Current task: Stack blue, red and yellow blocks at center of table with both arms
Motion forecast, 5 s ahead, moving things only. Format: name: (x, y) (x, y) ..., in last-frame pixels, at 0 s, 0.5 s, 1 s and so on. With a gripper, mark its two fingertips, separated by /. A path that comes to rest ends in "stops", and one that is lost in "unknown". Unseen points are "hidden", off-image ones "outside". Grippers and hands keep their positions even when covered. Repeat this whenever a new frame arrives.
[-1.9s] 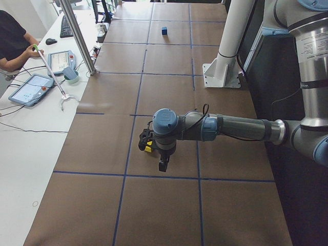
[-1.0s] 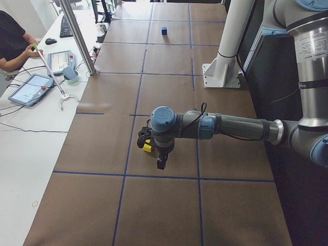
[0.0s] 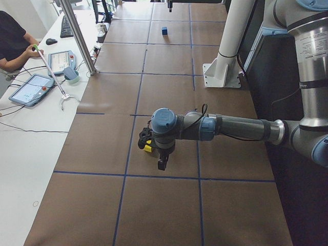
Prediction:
blue block: (165, 31) (165, 31) (165, 31) (164, 31) (162, 32) (161, 32) (160, 44) (159, 57) (159, 69) (162, 71) (163, 72)
robot's right gripper: (170, 12)/(169, 8) (168, 23)/(166, 18) (168, 30)/(166, 25) (168, 32)/(166, 28) (166, 34)/(164, 30) (162, 34)/(161, 31) (161, 46)/(161, 44) (159, 63)/(160, 60) (161, 72)/(162, 68) (164, 74)/(165, 71) (164, 74)/(165, 70)

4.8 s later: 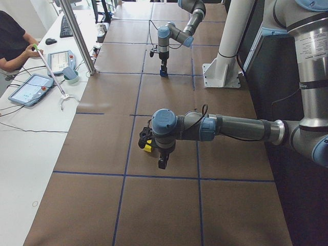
red block: hidden hidden hidden (166, 128) (166, 128) (166, 128) (166, 128) (165, 115) (165, 99) (164, 84) (163, 70)
robot's left gripper: (165, 165)/(169, 147) (165, 163)/(170, 145) (161, 146)/(167, 130) (159, 133)/(165, 119) (159, 127)/(168, 117) (159, 127)/(169, 119) (160, 130)/(170, 122) (164, 131)/(171, 124) (166, 118)/(169, 112) (165, 87)/(167, 82) (166, 67)/(167, 62)
robot's right gripper: (164, 74)/(165, 71) (164, 74)/(165, 67) (162, 57)/(164, 51) (162, 46)/(164, 41) (162, 43)/(164, 38) (162, 42)/(164, 38) (162, 43)/(164, 38) (162, 43)/(164, 38) (162, 42)/(164, 37) (161, 36)/(163, 31) (162, 29)/(163, 25)

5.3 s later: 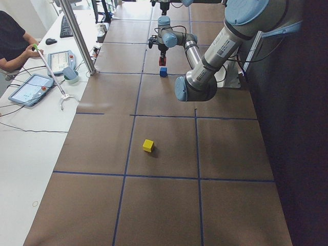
robot's left gripper: (163, 65)/(164, 60) (163, 67)/(164, 63) (163, 69)/(164, 64) (163, 69)/(164, 64) (163, 69)/(164, 65) (163, 69)/(165, 62) (159, 63)/(161, 55) (149, 80)/(155, 71) (135, 115)/(144, 106) (138, 142)/(146, 129) (146, 147)/(152, 134)
robot's right gripper: (163, 27)/(164, 22) (163, 26)/(164, 22) (163, 27)/(164, 22) (163, 27)/(164, 22) (163, 27)/(164, 22) (163, 27)/(164, 22) (163, 27)/(164, 22) (163, 26)/(164, 21) (160, 18)/(161, 14) (160, 15)/(161, 11) (160, 17)/(160, 13)

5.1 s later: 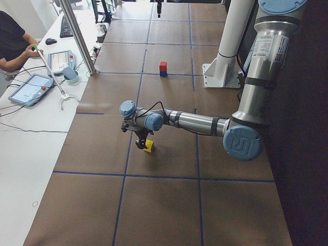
yellow block: (149, 146) (149, 146) (148, 130) (147, 105) (157, 81) (166, 61) stops
robot's left gripper: (147, 148)/(153, 135) (145, 151)/(152, 140) (145, 148)/(149, 141) (144, 111)/(147, 105) (161, 74)/(162, 69) (165, 64)/(165, 60) (164, 63)/(164, 59) stops

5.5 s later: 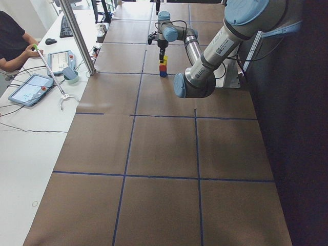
robot's left gripper: (162, 63)/(163, 59) (162, 64)/(163, 58) (161, 61)/(162, 54) (159, 64)/(161, 55) (152, 94)/(159, 84) (146, 135)/(155, 122) (154, 162)/(159, 144) (163, 176)/(166, 157) (161, 182)/(163, 163) (159, 182)/(162, 162) (158, 180)/(161, 161)
robot's right gripper: (158, 16)/(158, 12) (158, 16)/(158, 12) (158, 16)/(158, 12) (155, 9)/(155, 6) (153, 1)/outside outside outside outside stops

